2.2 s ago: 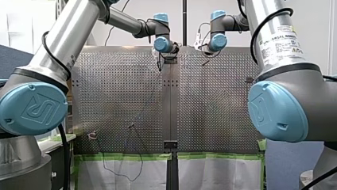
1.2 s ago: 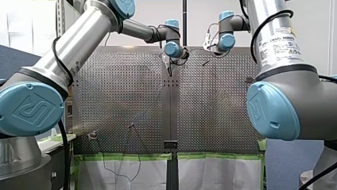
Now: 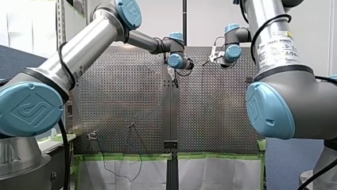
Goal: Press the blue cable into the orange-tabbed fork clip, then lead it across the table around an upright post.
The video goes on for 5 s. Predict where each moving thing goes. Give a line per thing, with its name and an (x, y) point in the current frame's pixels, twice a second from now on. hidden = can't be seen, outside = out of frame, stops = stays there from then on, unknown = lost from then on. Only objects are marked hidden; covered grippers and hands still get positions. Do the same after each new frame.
blue cable: (147, 123) (149, 123) (150, 123) (150, 122) (152, 120) (157, 123) (162, 126) (166, 129) (169, 129) (170, 127) (170, 126)
robot's left gripper: (192, 65) (191, 67) (189, 68) (189, 69) (189, 69) (189, 69) (189, 69) (189, 69) (189, 69) (189, 69) (187, 71)
robot's right gripper: (225, 63) (225, 75) (225, 79) (225, 82) (225, 90) (227, 94) (230, 98) (231, 99) (232, 101) (233, 111) (233, 117)

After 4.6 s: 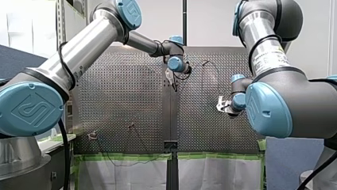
blue cable: (170, 126) (170, 125) (170, 123) (169, 128) (160, 158) (159, 164) (157, 160) (157, 159) (157, 157) stops
robot's left gripper: (189, 69) (187, 71) (186, 74) (186, 74) (185, 74) (185, 75) (185, 76) (185, 77) (186, 71) (189, 43) (194, 49)
robot's right gripper: (233, 113) (233, 117) (234, 124) (238, 141) (240, 145) (240, 145) (237, 132) (235, 118) (235, 120) stops

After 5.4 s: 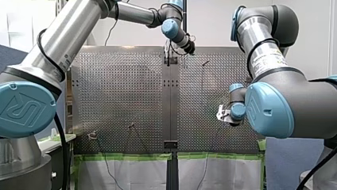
blue cable: (157, 156) (157, 156) (157, 156) (157, 156) (157, 155) (158, 151) (159, 147) (160, 143) (161, 140) (161, 138) (159, 137)
robot's left gripper: (193, 50) (186, 52) (185, 52) (186, 52) (186, 52) (186, 62) (189, 64) (190, 64) (193, 62) (199, 66) (201, 63)
robot's right gripper: (234, 122) (234, 122) (234, 122) (234, 122) (234, 122) (234, 105) (233, 90) (231, 83) (231, 70) (228, 68) (223, 61)

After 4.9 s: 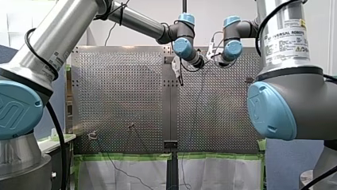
robot's left gripper: (201, 63) (201, 62) (206, 68) (201, 67) (199, 69) (197, 69) (195, 70) (194, 71) (188, 63) (187, 56) (188, 58)
robot's right gripper: (223, 62) (219, 58) (217, 57) (215, 56) (214, 55) (214, 55) (213, 55) (213, 55) (215, 55) (216, 50) (221, 49)

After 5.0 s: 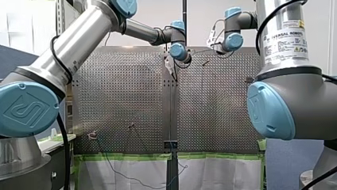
blue cable: (157, 133) (159, 134) (160, 134) (161, 134) (163, 131) (164, 128) (167, 124) (170, 122) (173, 119) (176, 115) (178, 114)
robot's left gripper: (188, 58) (189, 59) (192, 62) (194, 71) (194, 72) (194, 72) (193, 74) (192, 76) stops
robot's right gripper: (221, 49) (227, 51) (232, 57) (234, 71) (234, 89) (235, 101) (237, 113) (243, 125) (246, 138) (248, 152) (249, 162)

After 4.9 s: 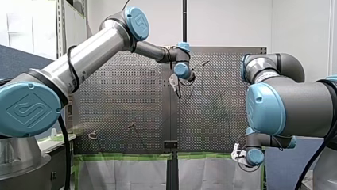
robot's left gripper: (192, 77) (193, 80) (192, 80) (192, 83) (189, 91) (185, 79) (183, 60) (187, 49) (195, 51) (200, 48) (194, 51)

